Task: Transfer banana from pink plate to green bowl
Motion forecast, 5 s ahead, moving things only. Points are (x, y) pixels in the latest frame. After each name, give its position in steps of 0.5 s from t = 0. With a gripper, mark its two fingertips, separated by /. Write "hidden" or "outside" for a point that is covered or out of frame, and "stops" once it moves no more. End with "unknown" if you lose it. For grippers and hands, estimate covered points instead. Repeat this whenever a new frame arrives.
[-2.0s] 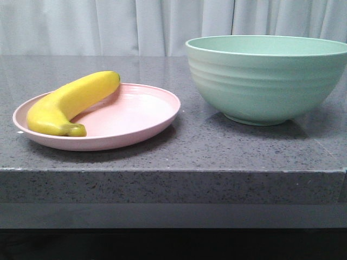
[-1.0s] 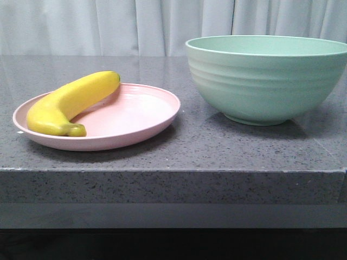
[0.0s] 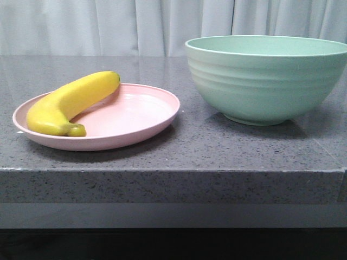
yellow banana: (72, 102) (72, 102) (72, 102) (72, 102) (72, 102) (72, 102) (71, 102) (69, 100) (76, 103) (93, 36) (137, 5)
robot's left gripper: outside outside outside outside/(29, 48) (30, 101)/(68, 101) (32, 105)/(70, 105) (39, 104)/(77, 104) (45, 116)/(82, 116) (54, 116)/(76, 116) (73, 67)/(93, 65) outside

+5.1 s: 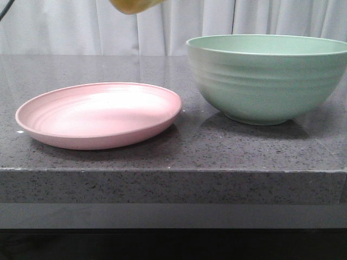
yellow banana: (144, 1) (146, 1) (147, 2) (147, 2) (161, 18) (215, 24) (258, 17) (250, 48) (247, 60) stops
robot's left gripper: outside outside outside (147, 2)/outside (143, 3)/outside (141, 3)/outside (142, 1)/outside (142, 1)/outside outside outside outside
robot's right gripper: outside outside outside outside outside outside outside outside/(267, 2) outside outside outside

